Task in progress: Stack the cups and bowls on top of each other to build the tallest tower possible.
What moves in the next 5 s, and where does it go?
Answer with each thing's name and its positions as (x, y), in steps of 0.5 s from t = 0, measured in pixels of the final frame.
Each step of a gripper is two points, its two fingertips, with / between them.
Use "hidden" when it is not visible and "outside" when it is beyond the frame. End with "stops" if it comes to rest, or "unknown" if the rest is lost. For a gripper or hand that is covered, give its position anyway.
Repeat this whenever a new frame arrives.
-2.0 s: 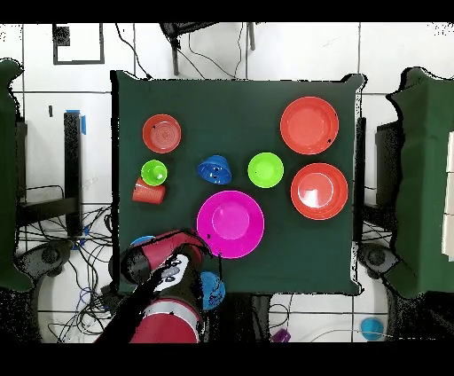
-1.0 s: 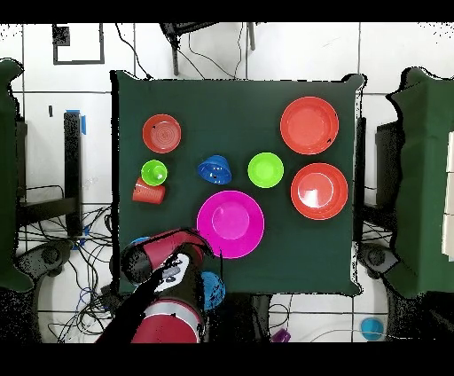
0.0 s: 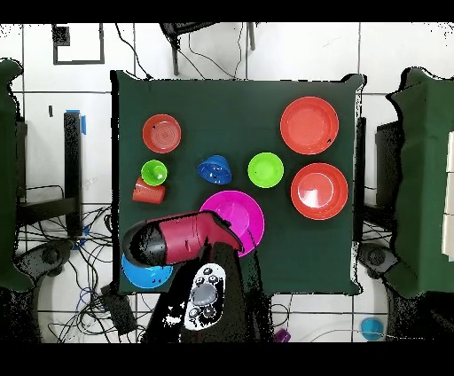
large magenta bowl: (231, 224) (231, 224) (231, 224) (231, 224) (229, 223) (223, 220) (235, 228) (240, 234) (241, 234) (240, 234) (235, 231)
gripper: (189, 226)/(202, 230) (188, 226)/(201, 230) (188, 226)/(201, 230) (191, 230)/(204, 232) (195, 239)/(207, 240) (200, 241)/(212, 242) (209, 237)/(210, 238) (211, 236)/(211, 236) (211, 236)/(211, 236) (211, 235)/(211, 235) (206, 235)/(206, 235)

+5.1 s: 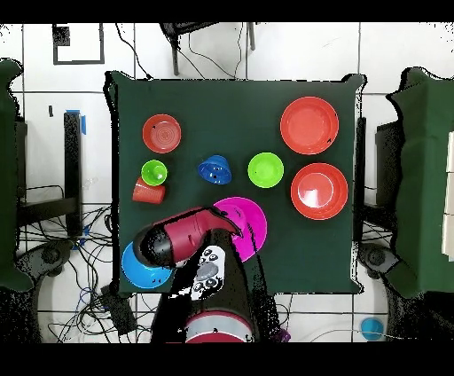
large magenta bowl: (234, 231) (228, 226) (220, 223) (199, 216) (186, 214) (183, 215) (185, 214) (187, 213) (201, 201) (200, 194) (187, 179)
gripper: (203, 235)/(203, 235) (196, 232)/(196, 232) (187, 228)/(187, 228) (168, 222)/(168, 222) (154, 219)/(154, 219) (153, 218)/(153, 218) (155, 213)/(155, 213) (156, 205)/(156, 205) (166, 194)/(166, 194) (166, 182)/(166, 182) (152, 171)/(152, 171)

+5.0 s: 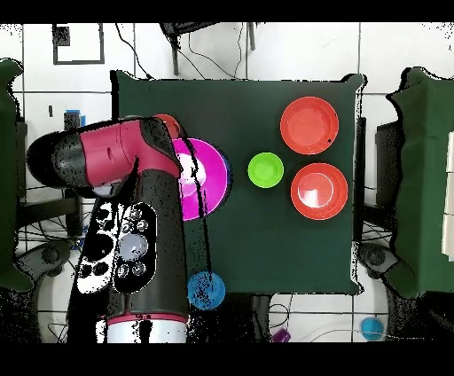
large magenta bowl: (187, 179) (181, 178) (179, 173) (179, 171) (180, 163) (183, 158) (185, 153) (184, 154) (181, 156) (179, 155) (177, 153)
dark blue cup: (215, 170) (215, 170) (215, 170) (215, 170) (215, 170) (222, 170) (233, 170) (233, 171) (228, 172) (225, 172) (224, 172)
gripper: (152, 171)/(152, 171) (144, 167)/(144, 167) (144, 163)/(144, 163) (145, 163)/(145, 163) (146, 152)/(146, 152) (153, 155)/(153, 155) (155, 152)/(155, 152) (152, 152)/(152, 152) (151, 148)/(151, 148) (150, 143)/(150, 143) (148, 142)/(148, 142)

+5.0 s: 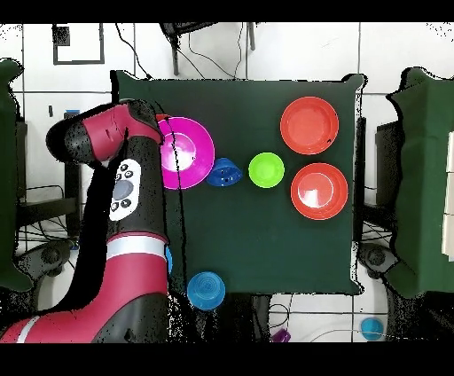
large magenta bowl: (177, 153) (174, 150) (165, 145) (159, 138) (163, 144) (165, 146) (165, 147) (165, 146) (161, 143) stops
small green cup: hidden hidden (160, 174) (163, 175) (165, 178) stops
gripper: (148, 142)/(148, 142) (142, 139)/(142, 139) (133, 127)/(133, 127) (128, 125)/(128, 125) (133, 134)/(133, 134) (135, 136)/(135, 136) (136, 138)/(136, 138) (133, 137)/(138, 138) (125, 136)/(137, 139) (125, 137)/(137, 140) (128, 139)/(140, 142)

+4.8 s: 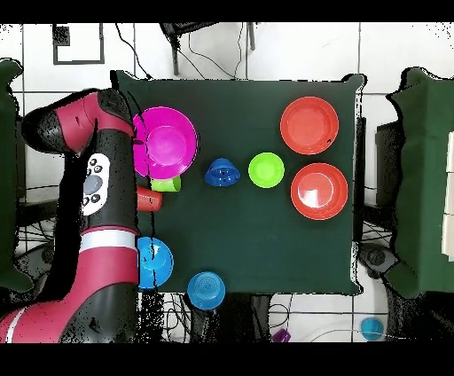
large magenta bowl: (161, 143) (161, 143) (161, 143) (160, 140) (156, 134) (157, 135) (157, 135) (155, 135) (155, 136) (161, 145) (170, 168)
gripper: (127, 138)/(139, 141) (128, 138)/(140, 142) (128, 137)/(140, 140) (130, 139)/(142, 142) (129, 138)/(141, 141) (133, 133)/(135, 134) (129, 131)/(129, 131) (128, 132)/(128, 132) (127, 132)/(127, 132) (133, 141)/(133, 141) (145, 156)/(145, 156)

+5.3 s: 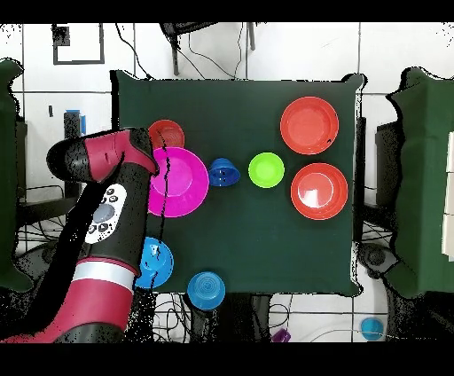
large magenta bowl: (173, 182) (176, 182) (170, 177) (163, 168) (159, 158) (155, 156) (153, 155) (166, 154) (181, 141) (185, 127) (187, 114)
gripper: (148, 162)/(148, 162) (151, 167)/(151, 167) (148, 160)/(148, 160) (142, 150)/(142, 150) (134, 144)/(134, 144) (127, 140)/(127, 140) (126, 139)/(126, 139) (136, 138)/(136, 138) (157, 130)/(157, 130) (161, 116)/(161, 116) (161, 111)/(161, 111)

